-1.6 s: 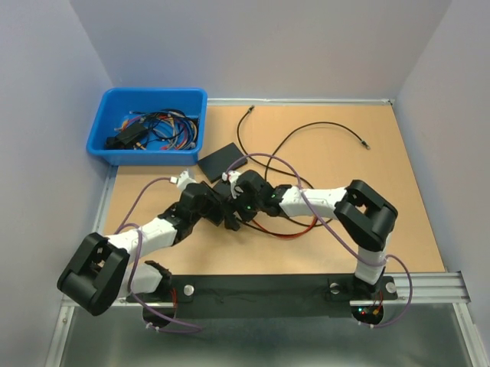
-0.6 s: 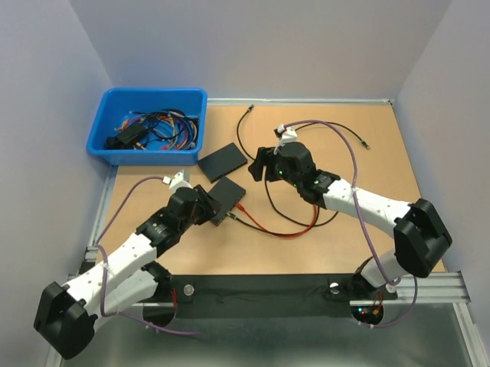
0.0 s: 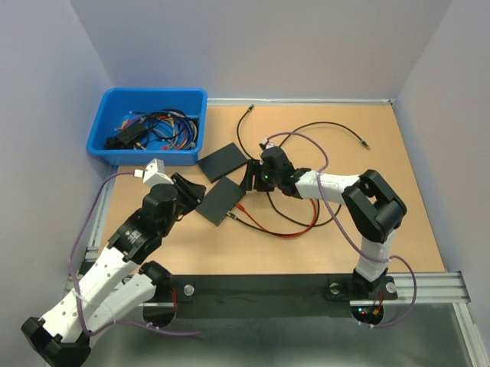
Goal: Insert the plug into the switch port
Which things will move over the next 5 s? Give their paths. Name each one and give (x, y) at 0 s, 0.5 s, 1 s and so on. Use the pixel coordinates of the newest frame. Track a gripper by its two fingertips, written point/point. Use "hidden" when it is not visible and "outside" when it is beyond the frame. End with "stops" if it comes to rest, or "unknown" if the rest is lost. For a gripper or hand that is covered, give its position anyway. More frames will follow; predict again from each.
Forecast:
black network switch: (220, 201) (209, 208) (198, 216) (186, 223) stops
red cable: (283, 222) (273, 227) (262, 232) (251, 238) stops
black cable: (276, 182) (270, 187) (264, 191) (259, 196) stops
robot's left gripper: (196, 192)/(204, 187) (196, 193)/(203, 188) (191, 194)/(199, 189) (191, 194)/(199, 189) (196, 192)/(203, 187) (201, 195)/(209, 190) (205, 201)/(213, 197) (206, 202)/(214, 198) (206, 202)/(213, 197) (206, 204)/(214, 200) (206, 207)/(214, 203)
robot's right gripper: (240, 185)/(253, 186) (223, 198)/(234, 198) (196, 229)/(205, 226) (225, 180)/(241, 176) (306, 131)/(320, 141) (338, 121)/(348, 134) (343, 122)/(353, 136) (346, 118)/(356, 131) (341, 127)/(349, 141) (342, 122)/(350, 136) (344, 125)/(344, 125)

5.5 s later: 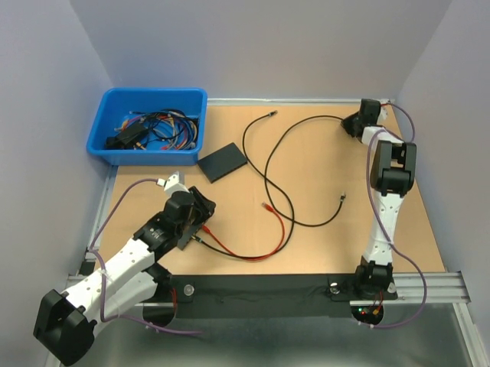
black cable: (307, 170) (307, 169) (306, 169) (305, 169) (302, 166) (302, 160) (314, 126) (320, 114) (314, 148) (311, 157) (304, 162)
robot's left gripper: (205, 207)/(213, 203) (207, 207)/(215, 203) (207, 205)/(215, 201) (207, 206)/(215, 202) (207, 206)/(215, 202) (206, 200)/(214, 196) (212, 163)/(222, 160) (225, 138)/(236, 137) (252, 128)/(266, 136) (288, 132)/(298, 142) (294, 144)/(294, 144)
robot's right gripper: (344, 124)/(344, 124) (328, 114)/(338, 127) (292, 121)/(303, 135) (285, 113)/(293, 126) (284, 123)/(284, 124) (280, 125)/(280, 126) (293, 73)/(293, 73) (300, 51)/(300, 51) (296, 92)/(296, 92) (293, 107)/(293, 107) (286, 106)/(282, 112)

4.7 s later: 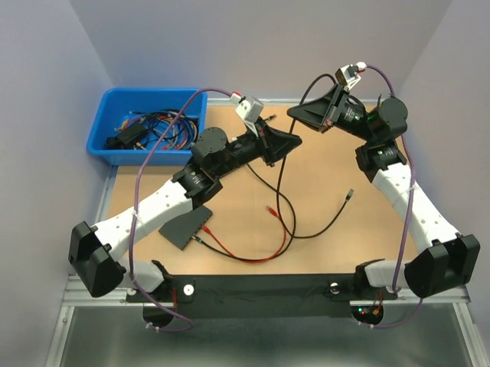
black cable: (311, 157) (299, 166) (290, 175) (287, 179) (285, 177) (284, 176) (283, 176) (287, 185) (287, 211) (283, 230) (285, 238)
robot's left gripper: (300, 137)/(300, 137) (279, 154)/(279, 154) (268, 172)/(268, 172) (274, 186)/(274, 186) (269, 188)/(269, 188) (268, 189)/(268, 189) (264, 186)/(264, 186) (253, 189)/(266, 195) (225, 168)/(243, 174) (204, 142)/(221, 142) (221, 157)/(231, 161)
robot's right gripper: (287, 113)/(287, 113) (284, 93)/(279, 101) (280, 81)/(276, 92) (276, 58)/(273, 67) (273, 55)/(272, 58) (274, 54)/(272, 60) (274, 54)/(274, 57) (280, 73)/(280, 73) (267, 109)/(267, 109) (232, 167)/(232, 167) (230, 174)/(230, 174)

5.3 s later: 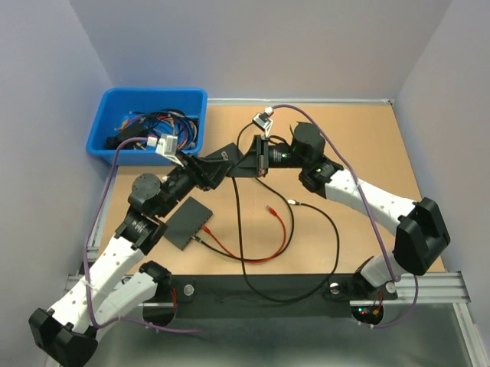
robot's left gripper: (223, 158)/(232, 160) (219, 155)/(224, 156) (221, 154)/(223, 155) (220, 157)/(222, 158) (219, 155)/(220, 156) (219, 155)/(220, 155) (219, 154)/(220, 154) (220, 156)/(221, 156) (219, 156)/(220, 156) (217, 157)/(218, 157) (208, 165)/(208, 165)

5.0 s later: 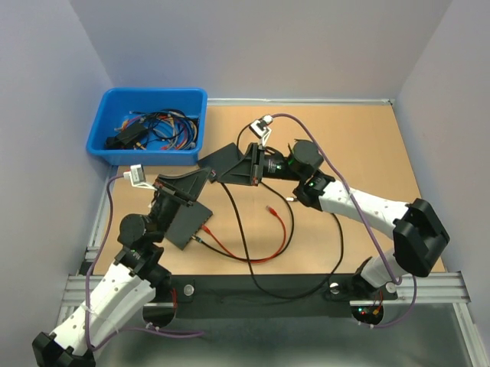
black network switch: (222, 162) (222, 162) (222, 162) (222, 162) (222, 162) (222, 162) (222, 162) (222, 175) (223, 188) (229, 192) (232, 196)
black cable: (286, 242) (292, 223) (304, 225) (323, 223) (330, 224) (332, 226) (332, 226) (335, 227) (338, 228) stops
robot's left gripper: (207, 166)/(208, 166) (204, 166)/(206, 166) (203, 171)/(210, 167) (219, 154)/(232, 151) (223, 144)/(236, 141) (217, 146)/(229, 142) (220, 147)/(232, 143) (220, 157)/(230, 151) (219, 171)/(228, 166) (227, 175)/(236, 170) (235, 180)/(244, 173)
robot's right gripper: (217, 176)/(217, 176) (218, 172)/(218, 172) (233, 184)/(233, 184) (260, 194)/(261, 194) (270, 193)/(271, 193) (272, 197)/(274, 197) (273, 197)/(275, 197) (274, 197)/(275, 198) (275, 210)/(277, 210) (277, 216)/(279, 216) (279, 221)/(281, 221)

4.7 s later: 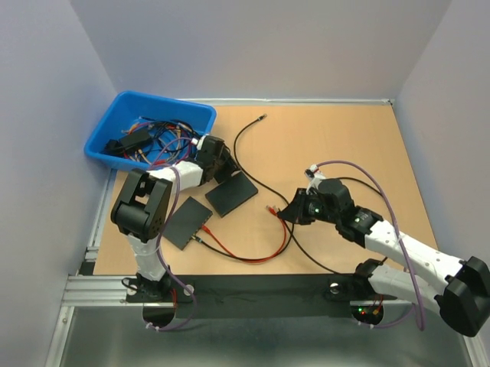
black network switch: (231, 194) (233, 197) (234, 200) (236, 203) (237, 205) (237, 205) (237, 205) (237, 206) (238, 208) stops
robot's left gripper: (232, 176)/(240, 169) (231, 179)/(241, 173) (210, 182)/(222, 180) (212, 193)/(223, 191) (222, 204)/(234, 201) (225, 193)/(237, 191) (227, 188)/(238, 186) (224, 195)/(235, 194) (223, 199)/(234, 196) (226, 199)/(238, 199) (231, 199)/(242, 199)
robot's right gripper: (277, 216)/(279, 216) (280, 221)/(281, 221) (280, 221)/(281, 221) (280, 220)/(282, 220) (280, 225)/(281, 225) (268, 234)/(270, 233) (265, 232)/(267, 231) (264, 231)/(266, 231) (260, 227)/(262, 226) (256, 223)/(258, 223) (257, 225)/(259, 224)

